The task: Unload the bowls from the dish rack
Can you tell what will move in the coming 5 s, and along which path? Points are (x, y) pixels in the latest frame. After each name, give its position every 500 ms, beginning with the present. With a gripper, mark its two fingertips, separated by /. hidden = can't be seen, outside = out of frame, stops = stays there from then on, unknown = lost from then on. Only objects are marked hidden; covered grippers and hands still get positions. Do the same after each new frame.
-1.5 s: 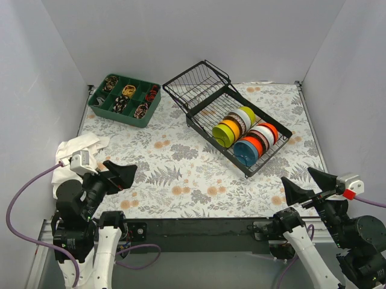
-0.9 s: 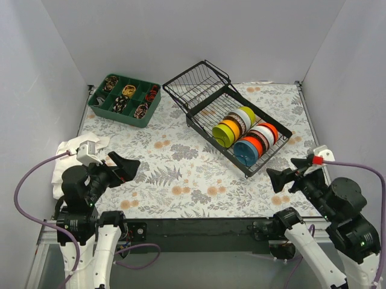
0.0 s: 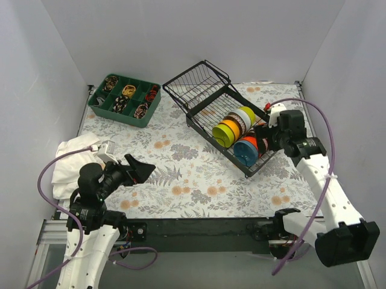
red-orange bowl: (268, 132) (268, 132) (268, 132) (268, 132) (268, 133) (268, 134) (270, 134) (276, 133) (279, 132) (275, 131) (271, 130)
robot's left gripper: (139, 167)/(155, 165) (144, 171)/(159, 170) (146, 172)/(161, 171) (147, 173)/(162, 171) (147, 173)/(162, 171) (147, 173)/(162, 171) (147, 173)/(162, 171) (147, 173)/(162, 171) (147, 173)/(162, 171) (148, 172)/(163, 169) (149, 170)/(163, 167)
robot's right gripper: (258, 144)/(279, 138) (272, 117)/(288, 117) (267, 120)/(279, 121) (264, 123)/(274, 124) (263, 126)/(272, 127) (263, 126)/(272, 127) (265, 126)/(275, 126) (271, 123)/(283, 124) (274, 122)/(286, 124) (283, 115)/(287, 115) (277, 121)/(290, 123)

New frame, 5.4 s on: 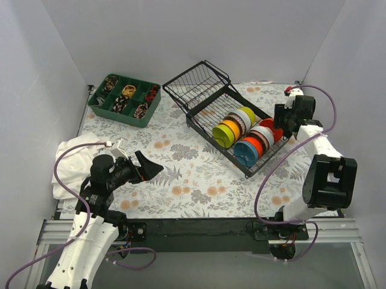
red-orange bowl: (271, 130) (271, 130) hidden (270, 129) (268, 129) (267, 130) (265, 133) stops
robot's right gripper: (274, 123)/(287, 123) (279, 127)/(282, 126) (281, 129)/(281, 129) (279, 129)/(279, 129) (276, 129)/(276, 129) (271, 129)/(276, 127) (264, 126)/(277, 121) (270, 124)/(287, 121) (259, 126)/(272, 125) stops

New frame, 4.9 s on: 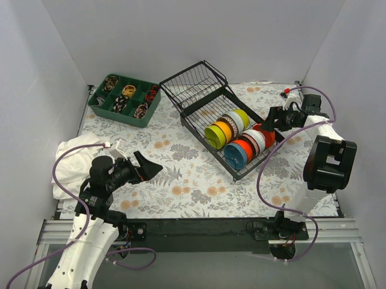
robot's right gripper: (259, 127)/(271, 126) (258, 128)/(270, 126) (262, 125)/(275, 124) (266, 124)/(279, 123) (262, 128)/(274, 128) (264, 125)/(277, 125) (267, 122)/(280, 122) (264, 125)/(276, 125) (260, 130)/(272, 129) (259, 129)/(269, 128) (258, 129)/(270, 127)

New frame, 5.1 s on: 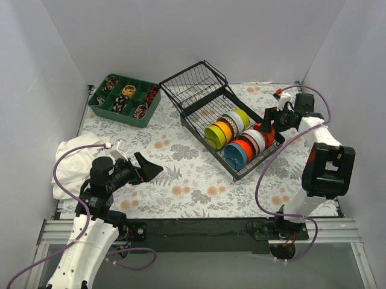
red-orange bowl: (265, 135) (271, 129) (265, 121) (235, 130) (217, 140) (214, 144) (212, 149) (189, 149) (159, 150) (147, 146) (147, 146)
robot's left gripper: (148, 170)/(162, 167) (148, 170)/(162, 167) (150, 164)/(164, 160) (167, 149)/(180, 146) (195, 147)/(210, 144) (202, 147)/(210, 145) (204, 151)/(205, 150) (178, 152)/(179, 152) (144, 156)/(145, 155) (135, 154)/(138, 152) (128, 154)/(146, 144)
robot's right gripper: (259, 129)/(270, 126) (265, 125)/(278, 122) (265, 113)/(279, 113) (232, 121)/(241, 124) (219, 131)/(225, 135) (219, 135)/(223, 139) (219, 139)/(223, 144) (220, 142)/(228, 145) (231, 141)/(248, 140) (236, 147)/(254, 145) (244, 138)/(262, 135)

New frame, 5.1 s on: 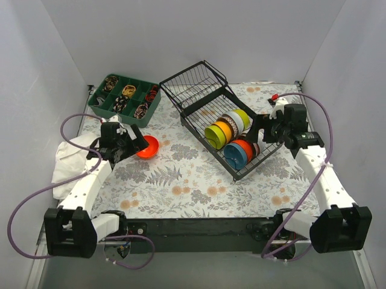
robot's left gripper: (130, 153)/(148, 144) (142, 157)/(157, 149) (146, 164)/(160, 156) (145, 167)/(160, 158) stops
robot's right gripper: (247, 135)/(265, 133) (255, 128)/(271, 129) (250, 116)/(262, 116) (240, 114)/(249, 115) (239, 114)/(244, 115) stops

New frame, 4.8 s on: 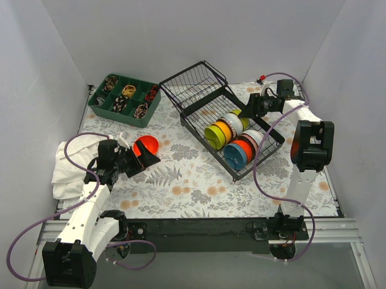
lime green bowl: (239, 120) (241, 119) (244, 118) (249, 116) (253, 112) (244, 116) (228, 127) (217, 135) (208, 141) (190, 149) (179, 151)
robot's left gripper: (145, 168)/(159, 159) (145, 167)/(159, 158) (144, 166)/(159, 158) (145, 166)/(159, 158) (146, 166)/(160, 158) (159, 153)/(173, 147) (192, 137)/(206, 134) (205, 139)/(213, 137) (208, 146)/(209, 146) (177, 157)/(178, 157) (166, 156)/(168, 155)
robot's right gripper: (238, 116)/(245, 115) (237, 115)/(246, 112) (241, 115)/(251, 113) (246, 114)/(257, 112) (249, 107)/(260, 107) (243, 106)/(254, 107) (229, 122)/(235, 124) (225, 128)/(228, 130) (224, 137)/(227, 139) (228, 140)/(240, 140) (236, 145)/(251, 144)

